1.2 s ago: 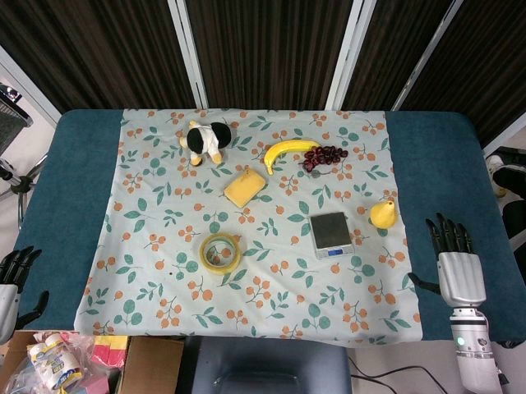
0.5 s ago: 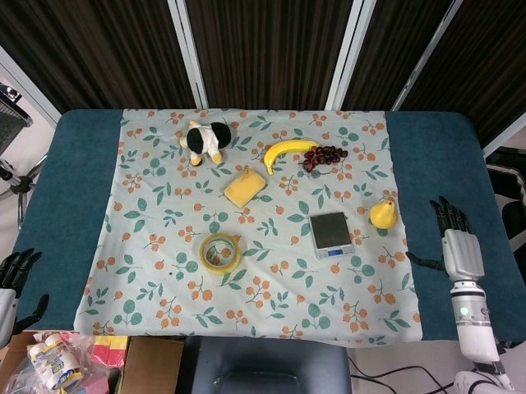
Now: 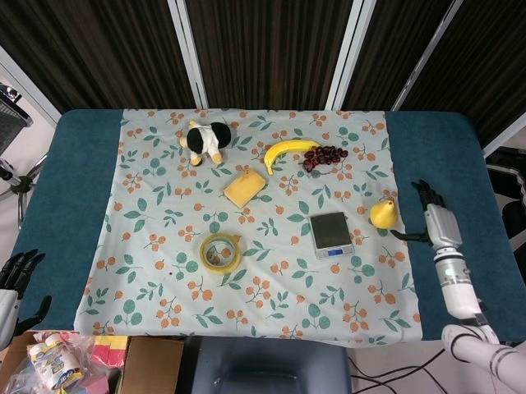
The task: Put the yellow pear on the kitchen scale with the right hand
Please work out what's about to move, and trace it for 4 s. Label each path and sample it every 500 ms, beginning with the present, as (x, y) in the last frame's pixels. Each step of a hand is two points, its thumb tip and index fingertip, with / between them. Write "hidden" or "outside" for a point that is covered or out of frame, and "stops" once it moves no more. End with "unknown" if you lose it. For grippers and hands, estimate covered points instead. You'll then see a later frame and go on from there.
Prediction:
yellow pear: (383, 214) (383, 214) (383, 215) (381, 215) (347, 219) (336, 227) stops
right robot hand: (390, 231)/(412, 182) (370, 231)/(386, 185) (374, 229)/(384, 199) (372, 227)/(383, 199) (340, 232)/(347, 203) (331, 241)/(335, 211) (330, 247)/(333, 209) (339, 253)/(343, 201) (349, 256)/(353, 202)

